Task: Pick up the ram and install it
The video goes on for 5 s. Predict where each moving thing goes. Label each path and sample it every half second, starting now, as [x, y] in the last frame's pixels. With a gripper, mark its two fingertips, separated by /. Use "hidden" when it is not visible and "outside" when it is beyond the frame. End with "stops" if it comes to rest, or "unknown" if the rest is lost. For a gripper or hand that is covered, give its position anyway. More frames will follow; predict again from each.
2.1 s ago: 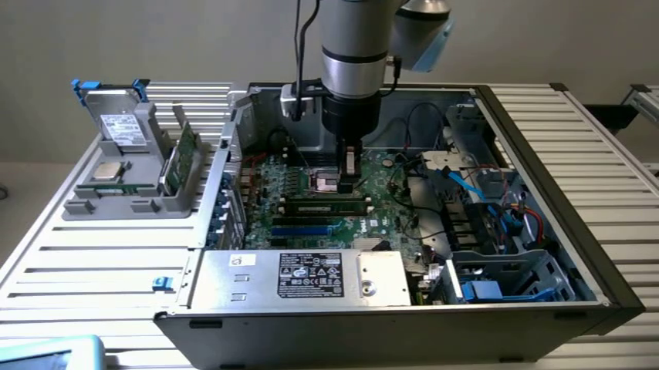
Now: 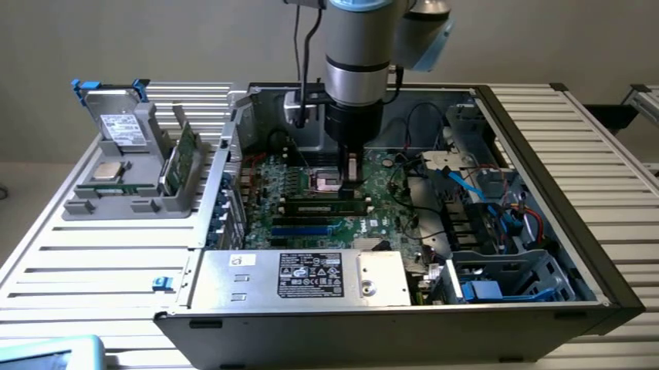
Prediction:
gripper: [345, 194]/[345, 194] [348, 196]/[348, 197] [349, 198]/[349, 199] [350, 198]/[350, 199] [350, 198]/[350, 199] [350, 199]/[350, 200] [350, 200]/[350, 200] [350, 200]/[350, 201] [348, 198]/[348, 198] [335, 198]/[335, 198] [322, 198]/[322, 198]

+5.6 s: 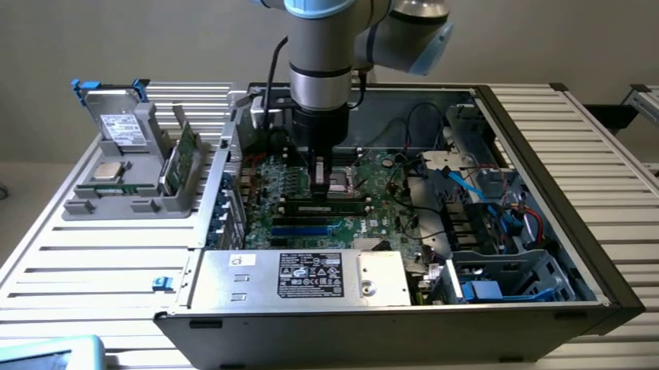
gripper: [318, 197]/[318, 198] [318, 198]/[318, 199] [319, 199]/[319, 199] [319, 201]/[319, 202] [319, 201]/[319, 201] [324, 193]/[324, 193] [330, 190]/[330, 191] stops

